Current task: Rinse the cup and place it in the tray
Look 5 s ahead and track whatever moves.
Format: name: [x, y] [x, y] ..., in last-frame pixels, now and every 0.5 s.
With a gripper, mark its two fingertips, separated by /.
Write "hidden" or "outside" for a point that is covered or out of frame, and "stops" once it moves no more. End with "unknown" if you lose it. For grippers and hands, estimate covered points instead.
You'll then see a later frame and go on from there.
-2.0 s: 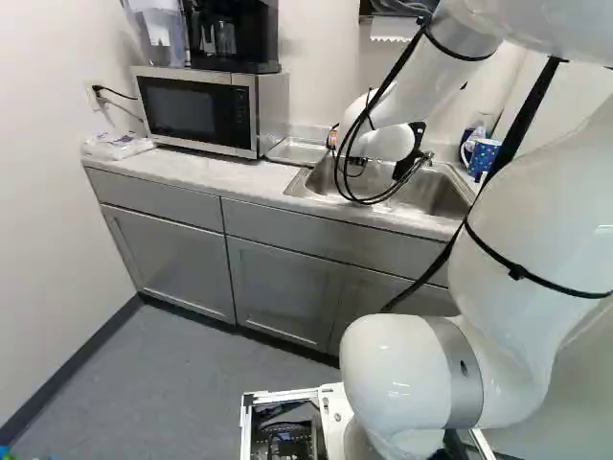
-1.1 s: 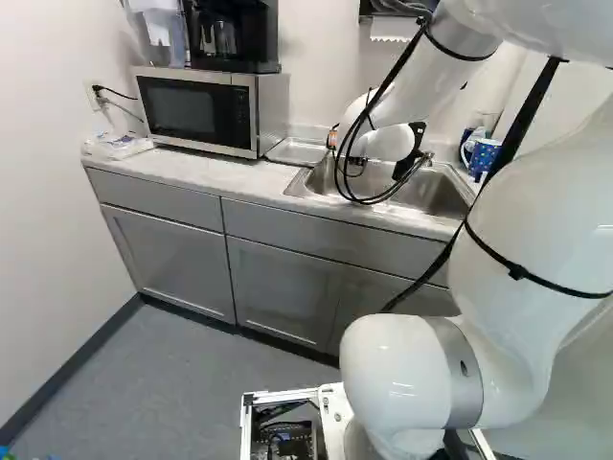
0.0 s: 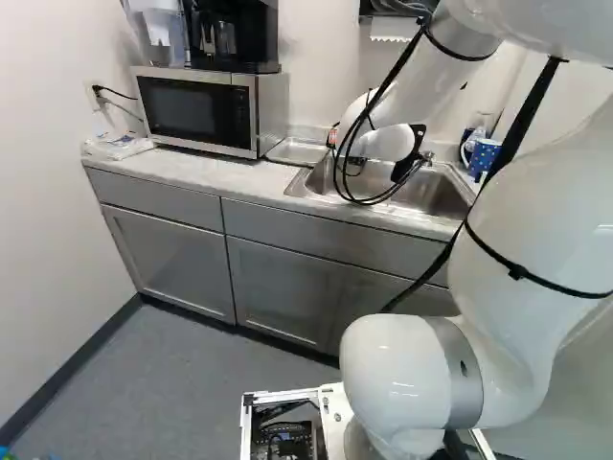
black plastic cup: hidden hidden [350, 145] [350, 147] [351, 148] [351, 148] [352, 149] [353, 150] [353, 149] [345, 140] [332, 132]
robot gripper: [364, 141]/[343, 149] [362, 138]/[346, 153] [355, 135]/[351, 156] [350, 136]/[356, 156] [347, 138]/[359, 154] [344, 140]/[361, 153] [343, 142]/[363, 151] [343, 145]/[364, 149] [342, 144]/[364, 147] [334, 135]/[356, 138] [322, 127]/[344, 130]

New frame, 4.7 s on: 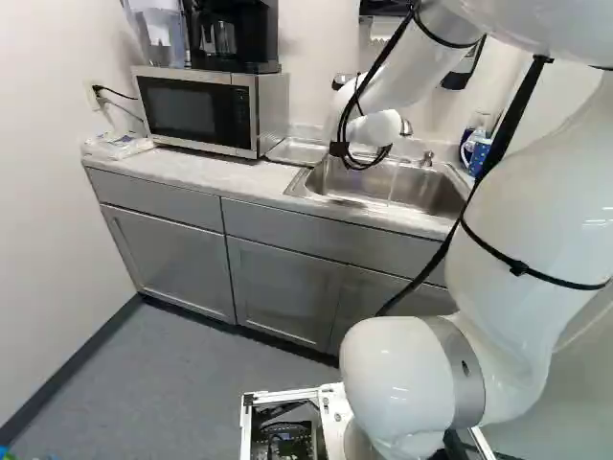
black plastic cup: [340, 135] [327, 129] [314, 124] [309, 128] [308, 136] stops
robot gripper: [329, 130]/[351, 133] [316, 125]/[338, 128] [303, 120]/[325, 122] [298, 125]/[320, 126] [297, 133]/[319, 134] [294, 135]/[322, 137] [291, 136]/[326, 139] [289, 130]/[329, 134] [290, 122]/[331, 126] [292, 113]/[334, 117] [301, 104]/[343, 108]

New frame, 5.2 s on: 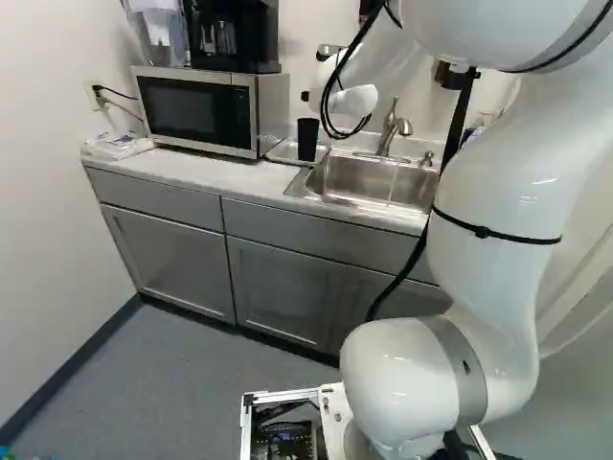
robot gripper: [306, 100]/[348, 104] [320, 91]/[362, 96] [332, 88]/[374, 93] [342, 88]/[384, 93] [352, 88]/[394, 93] [357, 89]/[397, 93] stops

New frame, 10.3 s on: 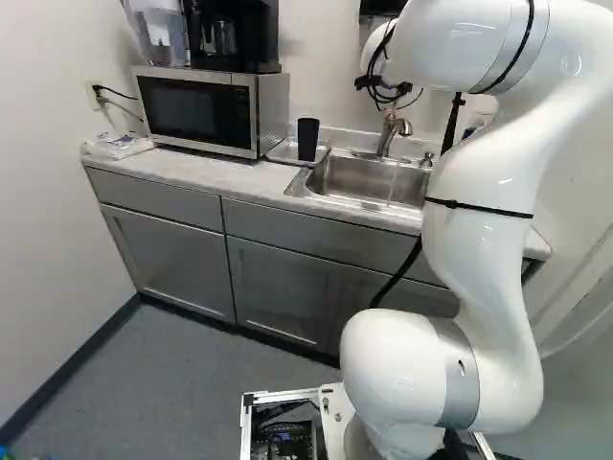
robot gripper: [357, 90]/[397, 96] [357, 96]/[398, 102] [357, 99]/[399, 104] [356, 94]/[398, 100] [355, 83]/[398, 90] [356, 83]/[401, 90] [354, 93]/[399, 101] [352, 103]/[398, 111] [352, 115]/[398, 124] [359, 131]/[404, 141] [364, 141]/[409, 151]

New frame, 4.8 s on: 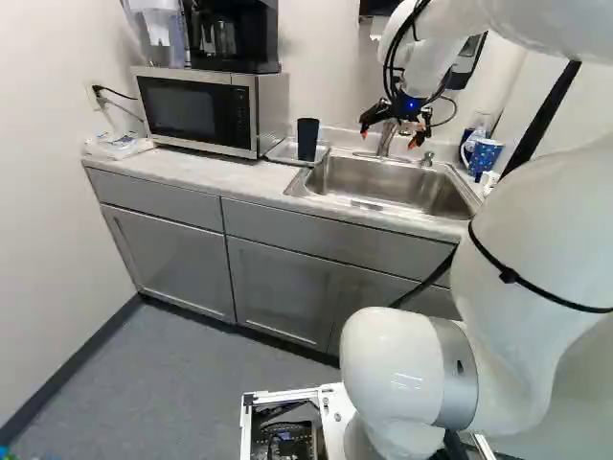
black plastic cup: [307, 140] [307, 140] [307, 140] [307, 140] [307, 140] [307, 140] [304, 136] [300, 132] [291, 129] [289, 125] [295, 123]

